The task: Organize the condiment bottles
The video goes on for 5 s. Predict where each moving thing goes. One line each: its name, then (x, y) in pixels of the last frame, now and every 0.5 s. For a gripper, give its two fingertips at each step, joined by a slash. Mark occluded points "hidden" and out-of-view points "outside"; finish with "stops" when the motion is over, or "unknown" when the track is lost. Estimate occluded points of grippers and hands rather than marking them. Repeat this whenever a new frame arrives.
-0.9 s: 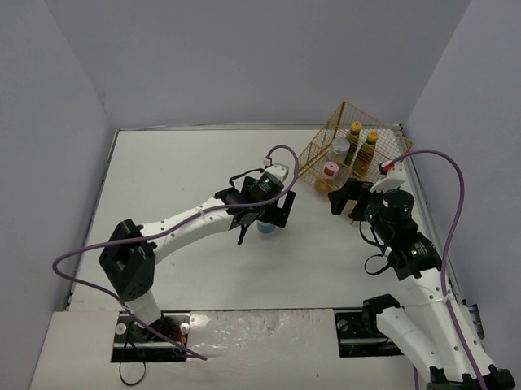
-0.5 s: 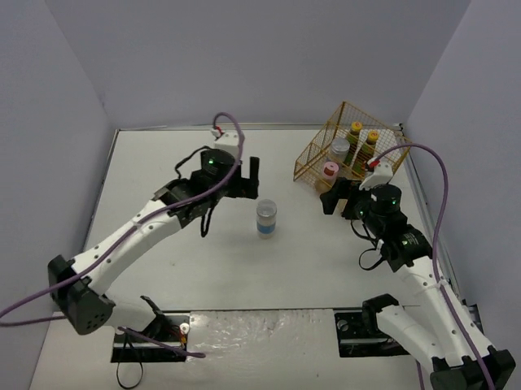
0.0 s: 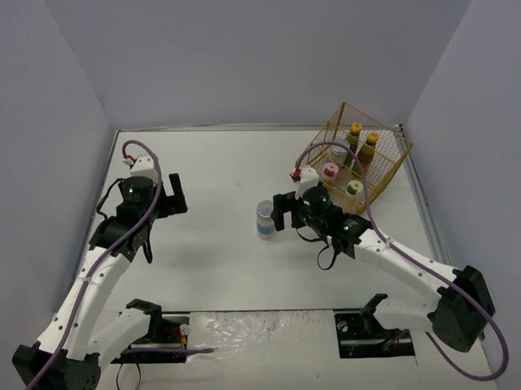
silver-lidded jar with blue label: (266, 219) (266, 219) (278, 211) (341, 167) hidden (366, 161) (359, 165) stops
robot's left gripper: (153, 200)/(183, 195) (151, 213)/(181, 209) (152, 212)/(182, 210) (153, 212)/(183, 210) (154, 212)/(184, 210) (154, 212)/(184, 210) (154, 212)/(184, 210) (154, 212)/(184, 210) (155, 213)/(184, 210) (153, 212)/(183, 210) (150, 218)/(181, 216)
robot's right gripper: (271, 215)/(297, 206) (249, 217)/(273, 205) (260, 216)/(273, 209) (325, 152)/(343, 154) (369, 143)/(385, 149) (361, 147)/(376, 153) (354, 158)/(369, 164) (350, 152)/(373, 163) (380, 147)/(413, 159) (397, 201)/(434, 210) (391, 212)/(427, 220)

